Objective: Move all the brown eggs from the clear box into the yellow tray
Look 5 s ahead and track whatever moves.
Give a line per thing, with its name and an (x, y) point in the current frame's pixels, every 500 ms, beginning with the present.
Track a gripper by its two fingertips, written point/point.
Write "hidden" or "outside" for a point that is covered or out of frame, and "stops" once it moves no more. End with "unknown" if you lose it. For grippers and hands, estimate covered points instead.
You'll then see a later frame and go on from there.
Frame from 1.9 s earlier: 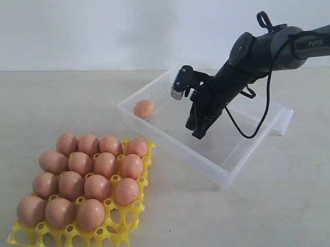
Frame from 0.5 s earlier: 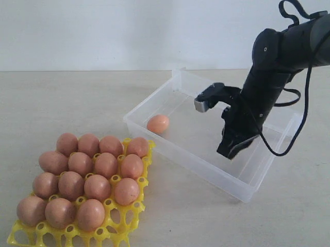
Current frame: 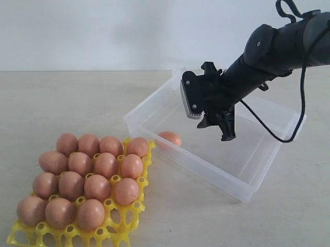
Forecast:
brown egg: (169, 140) (169, 140) (168, 141) (167, 141) (165, 140) (162, 137) (159, 135) (158, 132) (160, 123) (168, 113) (177, 88)
clear plastic box: (214, 133) (214, 133) (214, 133) (214, 133) (213, 133) (209, 132) (206, 132) (202, 128) (200, 125) stops
robot's right gripper: (202, 127)/(196, 106) (164, 90)/(187, 83) (166, 131)/(184, 133) (165, 135)/(186, 128) (168, 146)/(173, 123) (164, 152)/(169, 129) (165, 148)/(165, 123) (165, 143)/(162, 124) (163, 132)/(169, 115) (160, 118)/(172, 105) (174, 115)/(190, 102)

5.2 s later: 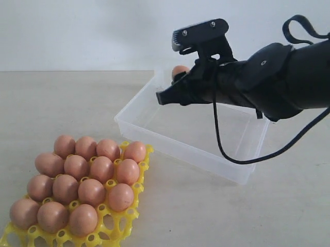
brown egg: (181, 75) (104, 94) (100, 168) (107, 200) (101, 207) (99, 207) (102, 213) (103, 217) (105, 218) (108, 219) (112, 222)
robot's right gripper: (173, 85)/(195, 78) (92, 106)/(117, 98) (78, 199)/(102, 182) (98, 216)/(120, 203) (92, 216)/(114, 204) (93, 223)/(114, 208) (97, 226)/(118, 210) (97, 230)/(119, 212) (100, 232)/(121, 213) (104, 219)/(125, 200) (140, 138)/(150, 127)

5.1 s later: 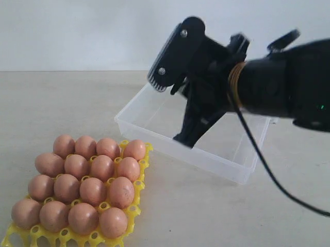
robot's right gripper: (181, 87)/(182, 86) outside outside outside outside outside outside outside stops

